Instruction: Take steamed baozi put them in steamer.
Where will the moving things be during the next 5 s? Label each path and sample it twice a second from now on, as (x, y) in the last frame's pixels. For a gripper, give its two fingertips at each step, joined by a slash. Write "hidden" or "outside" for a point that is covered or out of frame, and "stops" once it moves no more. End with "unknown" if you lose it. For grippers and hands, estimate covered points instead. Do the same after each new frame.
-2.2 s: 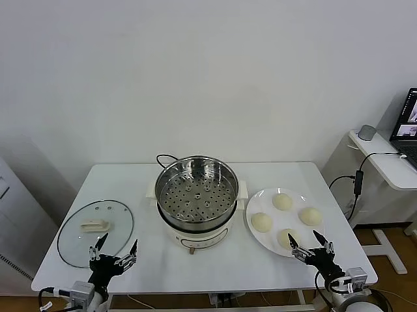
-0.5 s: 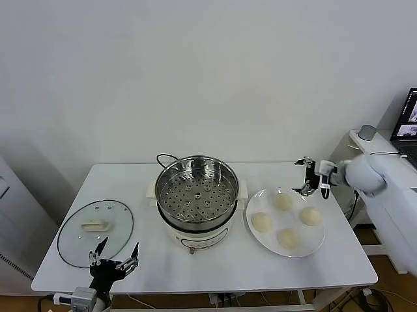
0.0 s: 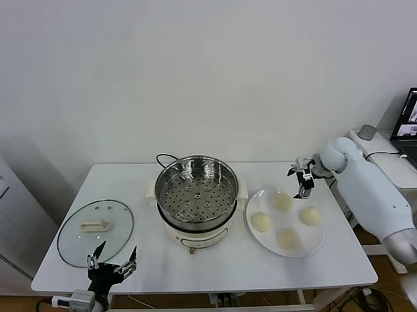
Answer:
white baozi: (282, 201) (282, 201) (282, 201) (282, 201) (283, 200) (269, 182) (245, 159) (224, 163) (203, 167) (194, 171) (192, 176)
robot's right gripper: (288, 181)/(293, 202) (282, 192)/(288, 212) (283, 191)/(287, 211) (283, 193)/(288, 213) (285, 195)/(287, 207) (274, 174)/(276, 185) (227, 145)/(234, 156) (196, 154)/(208, 162) (190, 165)/(203, 170) (190, 171)/(202, 176) (186, 173)/(204, 181)

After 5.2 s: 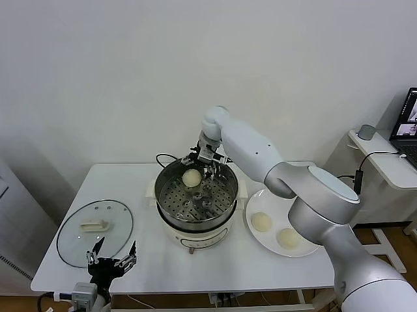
white baozi: (261, 222) (261, 222) (261, 222) (261, 222) (261, 222) (261, 222) (261, 222) (261, 222) (262, 219) (264, 188) (230, 164)
robot's left gripper: (104, 240)/(134, 243) (106, 239)/(135, 242) (109, 240)/(138, 242) (109, 245)/(138, 247) (110, 248)/(138, 250) (110, 249)/(138, 252) (110, 250)/(138, 252) (111, 250)/(139, 252) (112, 249)/(140, 251) (109, 244)/(138, 247) (108, 240)/(137, 243)
robot's right gripper: (188, 171)/(209, 179) (202, 149)/(222, 164) (257, 146)/(264, 168) (273, 182)/(277, 204) (270, 206)/(274, 228) (267, 211)/(271, 233) (263, 214)/(267, 235) (262, 215)/(266, 234) (265, 212)/(267, 225) (264, 176)/(267, 189) (225, 162)/(227, 175)

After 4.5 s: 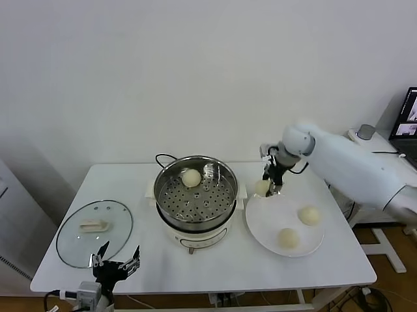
white baozi: (264, 188) (230, 164) (188, 179) (177, 187) (174, 195) (172, 199) stops
robot's left gripper: (109, 244)/(138, 247) (108, 240)/(137, 243) (108, 236)/(138, 239) (109, 235)/(138, 238) (109, 235)/(139, 238) (110, 235)/(139, 238) (110, 237)/(139, 240) (114, 239)/(142, 242) (114, 243)/(142, 245) stops
robot's right gripper: (264, 176)/(267, 189) (225, 162)/(227, 175) (185, 177)/(187, 190) (178, 190)/(179, 204) (176, 188)/(177, 208) (190, 173)/(191, 195) (245, 160)/(246, 182) (285, 186)/(291, 209) (293, 213)/(299, 236) (290, 226)/(297, 249) (287, 229)/(294, 251)

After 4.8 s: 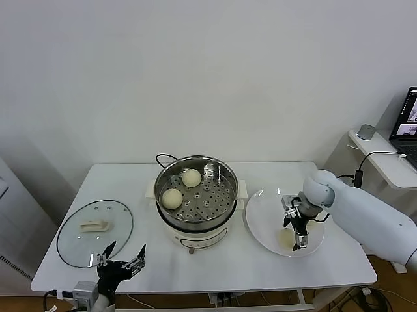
white baozi: (288, 239) (288, 239) (290, 234) (286, 207) (255, 180) (220, 173) (206, 189) (199, 205) (197, 209) stops
robot's left gripper: (116, 244)/(144, 246) (116, 245)/(144, 247) (117, 245)/(145, 247) (113, 240)/(141, 242) (107, 237)/(136, 239) (107, 233)/(137, 235) (108, 233)/(137, 235) (108, 233)/(137, 235) (108, 233)/(137, 235) (109, 233)/(138, 236) (111, 234)/(140, 236)
robot's right gripper: (287, 228)/(294, 251) (287, 229)/(294, 252) (290, 232)/(293, 245) (287, 200)/(291, 212) (249, 161)/(253, 171) (216, 176)/(226, 183) (201, 194)/(212, 194) (194, 211)/(206, 209) (191, 219)/(205, 216) (186, 208)/(212, 207) (227, 161)/(248, 178)

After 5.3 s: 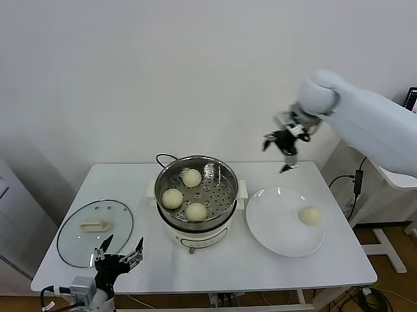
white baozi: (310, 216) (310, 216) (310, 216) (310, 216) (310, 216) (305, 212) (281, 193) (258, 175) (235, 162) (217, 175) (216, 183)
robot's left gripper: (113, 238)/(141, 239) (115, 242)/(143, 243) (114, 246)/(142, 247) (114, 247)/(142, 248) (115, 248)/(143, 249) (116, 248)/(144, 249) (117, 246)/(144, 247) (114, 244)/(141, 246) (118, 241)/(145, 244) stops
robot's right gripper: (274, 154)/(287, 176) (305, 182)/(314, 204) (310, 200)/(318, 221) (309, 205)/(317, 226) (308, 207)/(315, 228) (307, 209)/(312, 225) (305, 199)/(308, 209) (272, 162)/(274, 173) (228, 161)/(229, 172) (215, 174)/(216, 185) (218, 181)/(219, 191)

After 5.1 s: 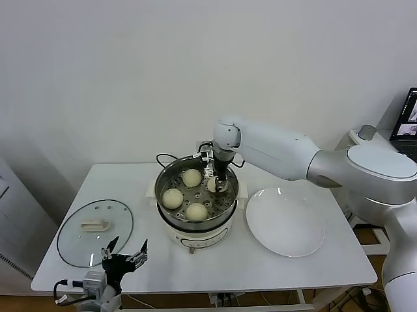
robot's left gripper: (118, 239)/(146, 242) (118, 239)/(146, 242) (114, 237)/(142, 239) (111, 225)/(140, 226) (102, 213)/(131, 213) (72, 197)/(97, 209) (75, 200)/(83, 217) (83, 211)/(87, 228) (86, 214)/(89, 230) (86, 210)/(88, 226) (87, 204)/(89, 220)
robot's right gripper: (219, 181)/(220, 192) (219, 175)/(221, 196) (220, 149)/(218, 171) (232, 112)/(217, 129) (278, 142)/(257, 145) (298, 190)/(278, 187) (303, 202)/(282, 199) (300, 208)/(280, 205) (298, 210)/(278, 207) (296, 213)/(276, 209) (296, 215)/(276, 210)

